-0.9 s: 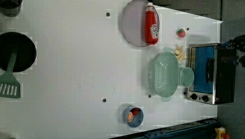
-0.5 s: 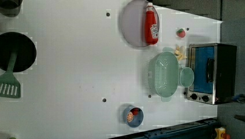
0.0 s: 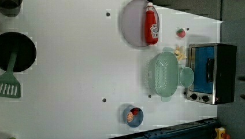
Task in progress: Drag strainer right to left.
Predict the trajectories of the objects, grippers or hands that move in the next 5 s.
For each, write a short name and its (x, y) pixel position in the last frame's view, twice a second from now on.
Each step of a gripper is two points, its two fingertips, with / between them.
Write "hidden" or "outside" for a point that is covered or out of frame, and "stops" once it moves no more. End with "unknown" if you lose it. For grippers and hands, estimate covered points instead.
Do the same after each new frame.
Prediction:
green oval strainer: (164, 74) (164, 74) (164, 74) (163, 74) (161, 74) (158, 73) (146, 74) (136, 77) (128, 74) (117, 71) (108, 73)
black robot gripper: (238, 78)/(240, 97) (181, 69)/(187, 85) (164, 67)/(167, 82) (157, 66)/(159, 81) (153, 67)/(155, 82) (149, 67)/(150, 82) (135, 68)/(135, 84) (123, 70)/(124, 87) (116, 65)/(116, 83) (102, 62)/(103, 80) (92, 64)/(93, 82)

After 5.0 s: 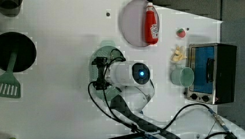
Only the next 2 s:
green oval strainer: (107, 73) (103, 74) stops
black robot gripper: (91, 64)/(92, 83) (92, 68)/(95, 88) (120, 69)/(125, 90) (176, 54)/(184, 76) (226, 58)/(231, 78)

